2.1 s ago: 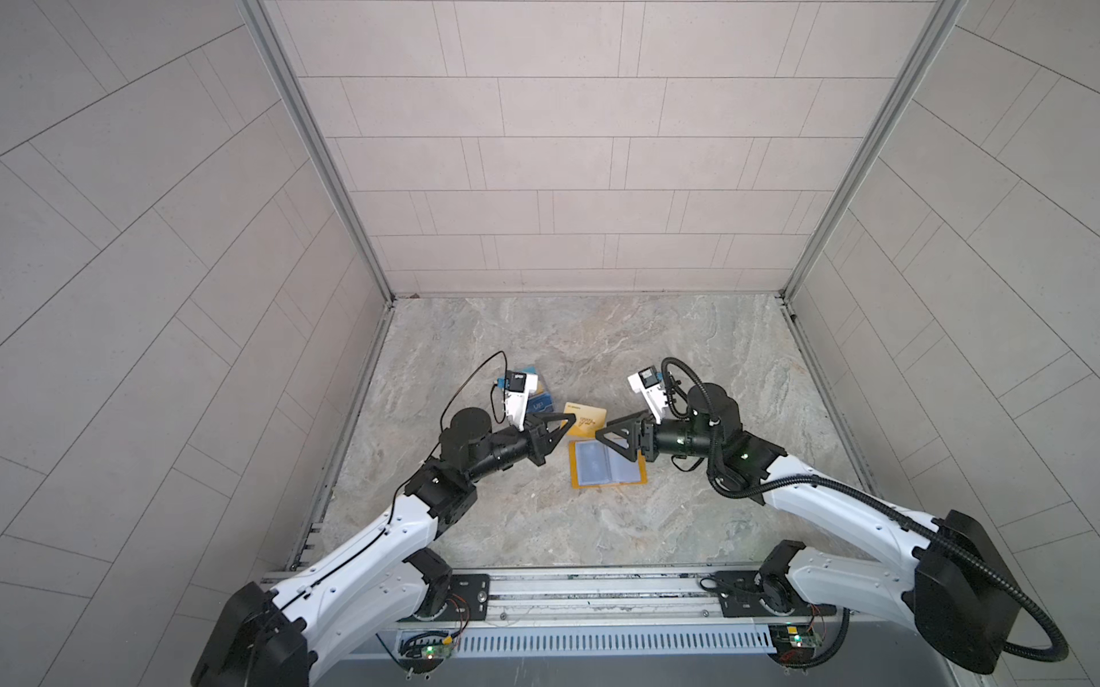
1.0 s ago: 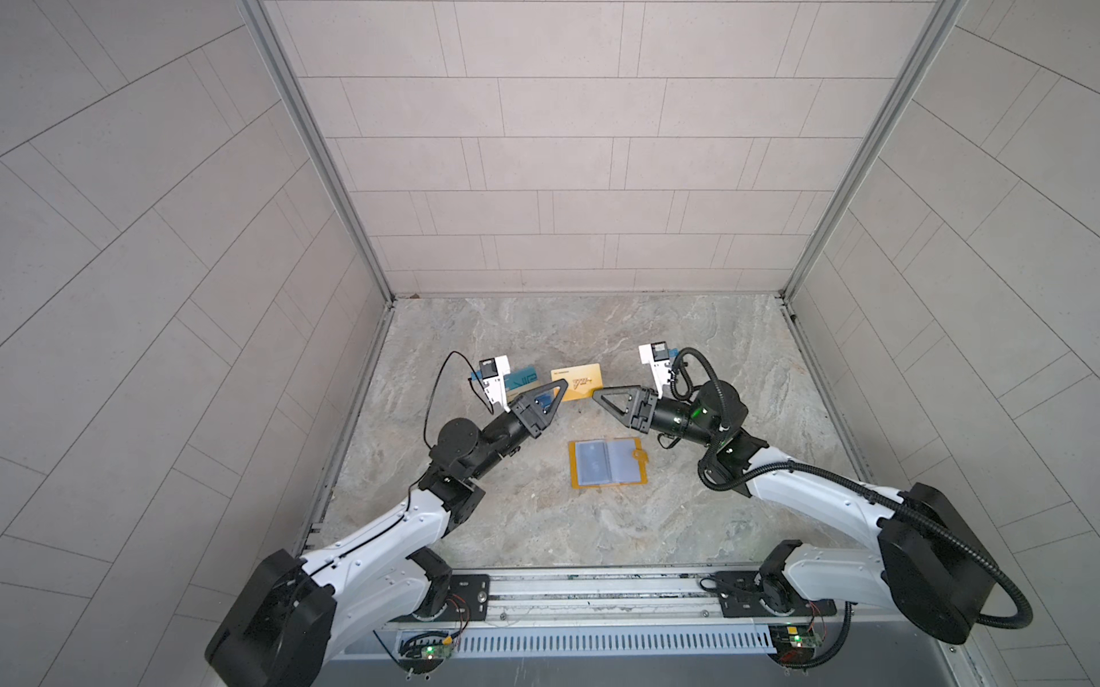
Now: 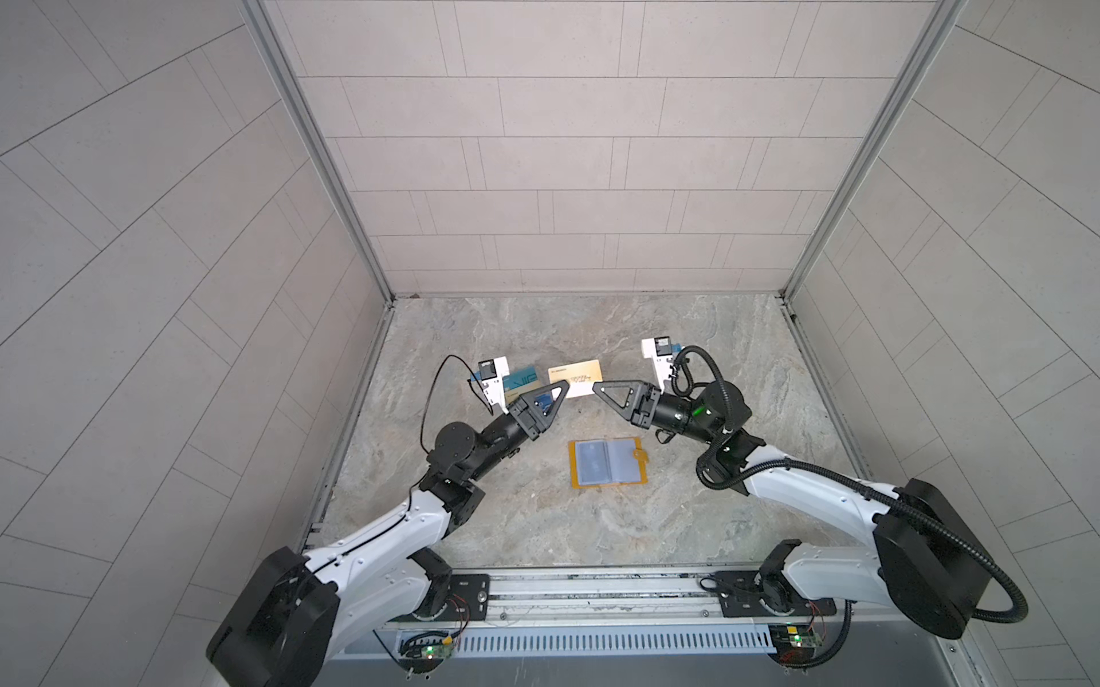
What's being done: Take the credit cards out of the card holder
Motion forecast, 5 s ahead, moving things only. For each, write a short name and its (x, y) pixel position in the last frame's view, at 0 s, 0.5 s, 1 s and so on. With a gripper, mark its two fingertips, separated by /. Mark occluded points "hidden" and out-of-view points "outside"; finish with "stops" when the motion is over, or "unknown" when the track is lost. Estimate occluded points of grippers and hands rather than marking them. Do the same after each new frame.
gold credit card: (576, 380) (583, 399) (590, 432) (590, 462) (586, 468) (584, 471) (577, 458) (546, 410) (530, 393) stops
left gripper: (569, 381)/(567, 386) (571, 404)/(567, 412) (570, 425)/(575, 443) (572, 444)/(584, 463) (577, 460)/(582, 468) (580, 467)/(581, 471) (573, 455)/(573, 458) (542, 409)/(542, 413) (527, 390)/(527, 393) stops
right gripper: (593, 383)/(593, 388) (599, 401)/(599, 406) (604, 429)/(604, 433) (606, 454)/(606, 458) (603, 458)/(603, 462) (602, 460)/(602, 464) (610, 444)/(604, 460) (614, 451)/(638, 476) (620, 449)/(653, 478) stops

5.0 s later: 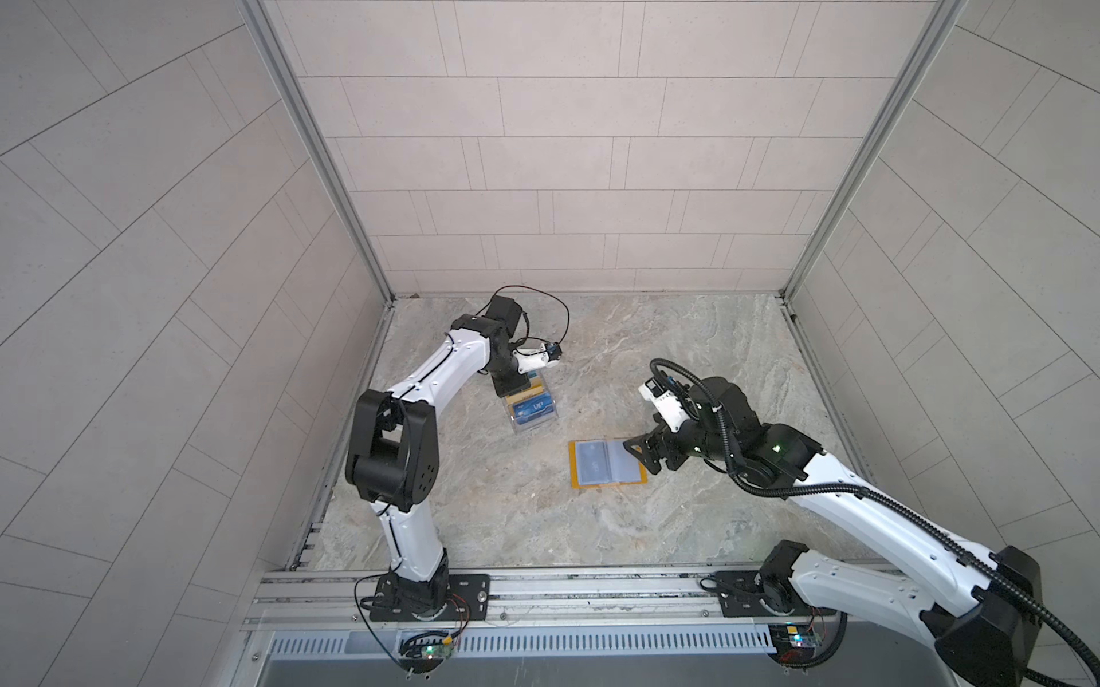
left gripper: (521, 388)/(521, 392) (521, 390)/(521, 393) (521, 393)/(522, 396) (520, 391)/(522, 396) (519, 387)/(522, 394) (519, 379)/(521, 388) (518, 374)/(513, 392) (511, 405)/(500, 435) (512, 398)/(505, 440) (502, 397)/(502, 440) (498, 395)/(502, 436)
right gripper: (624, 445)/(657, 474) (624, 445)/(655, 472) (624, 445)/(655, 472) (624, 446)/(655, 474) (624, 446)/(655, 476) (625, 446)/(653, 474) (618, 454)/(644, 478) (605, 465)/(626, 491) (591, 472)/(610, 498) (581, 472)/(602, 496) (579, 474)/(598, 498)

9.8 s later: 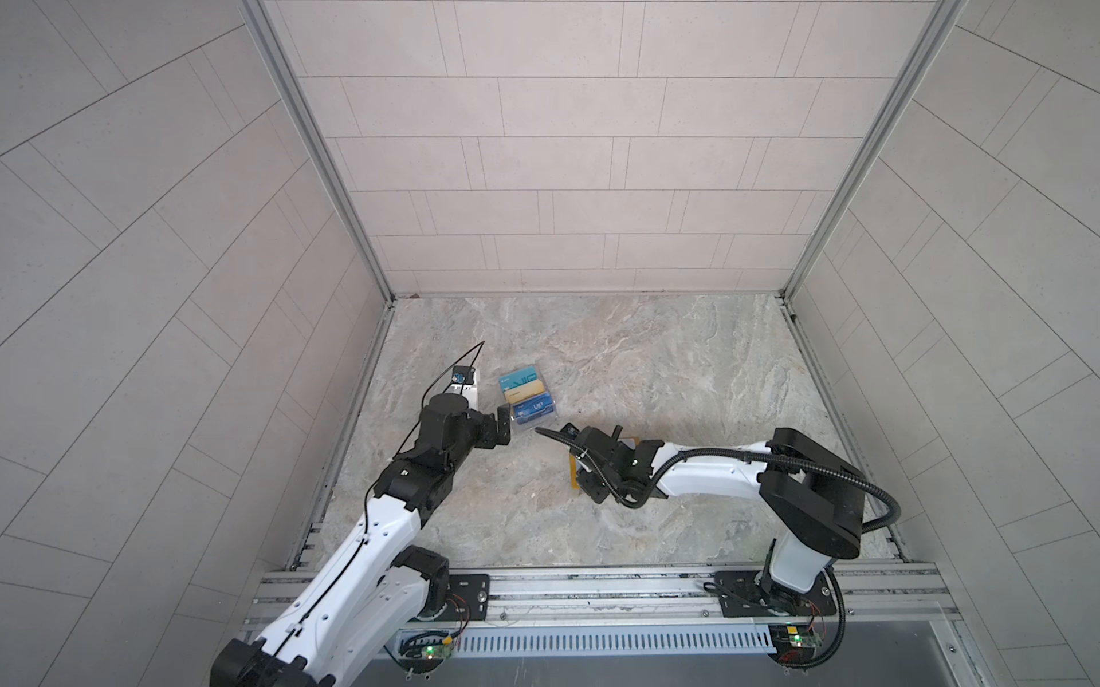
left gripper: (507, 405)/(507, 443) (509, 409)/(511, 445) (529, 421)/(524, 455) (545, 432)/(535, 467) (558, 442)/(545, 476) (566, 443)/(554, 476) (574, 444)/(563, 476) (577, 447)/(567, 477) (583, 450)/(572, 479) stops
right gripper: (577, 477)/(598, 502) (581, 477)/(600, 502) (589, 467)/(607, 493) (597, 463)/(615, 492) (604, 459)/(622, 490) (606, 454)/(623, 485) (609, 449)/(624, 480) (612, 445)/(626, 476) (624, 443)/(639, 472) stops

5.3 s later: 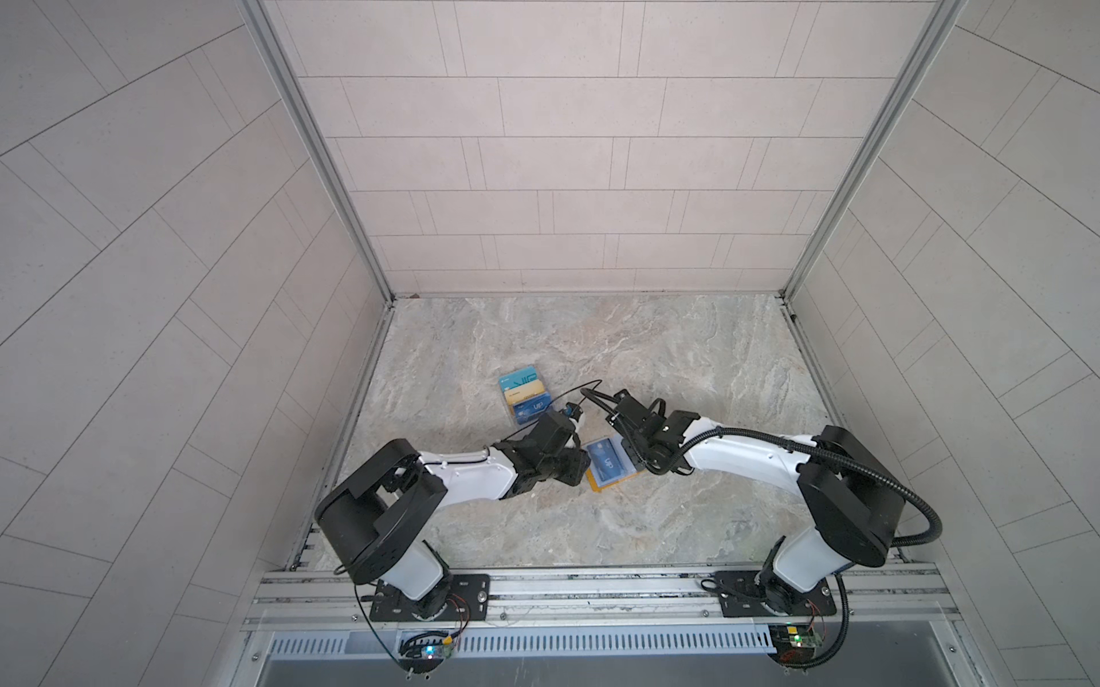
right gripper: (624, 443)/(639, 471) (650, 431)/(663, 462) (642, 440)/(656, 468) (640, 440)/(654, 468) (641, 438)/(654, 467) (637, 442)/(648, 472) (639, 450)/(648, 478) (639, 457)/(651, 482) (617, 459)/(630, 473) (603, 459)/(614, 468) (600, 454)/(607, 461)

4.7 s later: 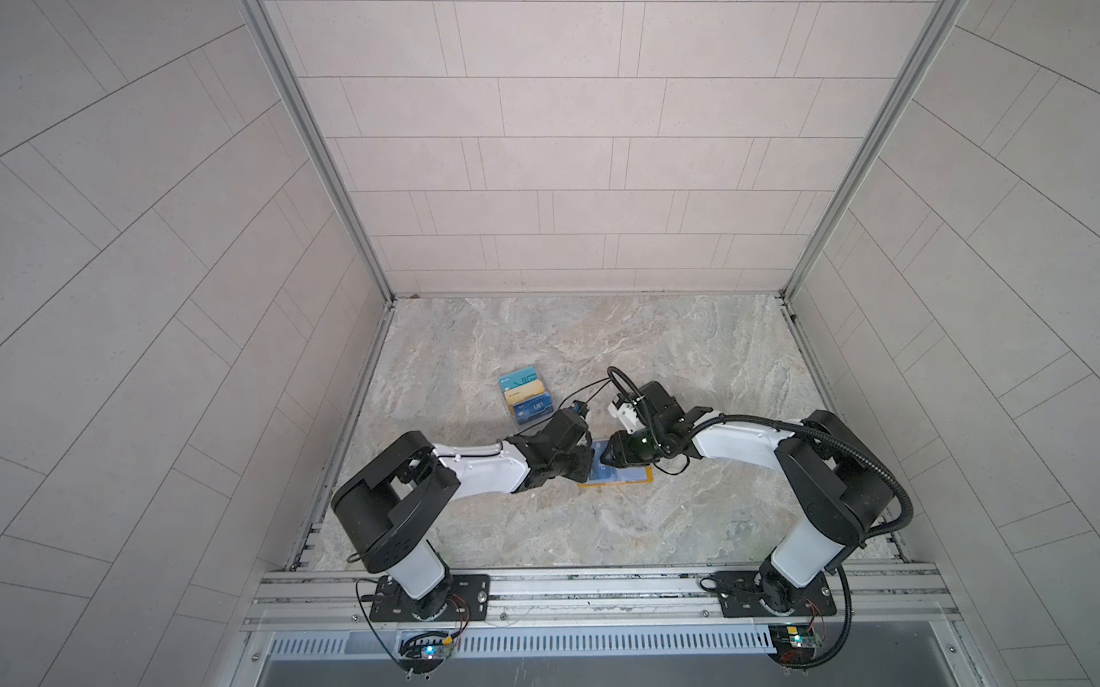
blue credit card: (602, 460) (600, 457) (600, 458) (600, 456) (600, 455) (601, 455) (604, 453) (610, 449) (616, 450) stops
right gripper: (600, 459)/(610, 465) (600, 451)/(605, 457) (600, 451)/(605, 458) (597, 449)/(602, 456) (591, 450)/(595, 455) (589, 450)/(593, 454) (596, 448)/(598, 452) (605, 446)/(607, 449) (615, 447)/(617, 450) (629, 443)/(631, 447) (624, 449)/(625, 453)

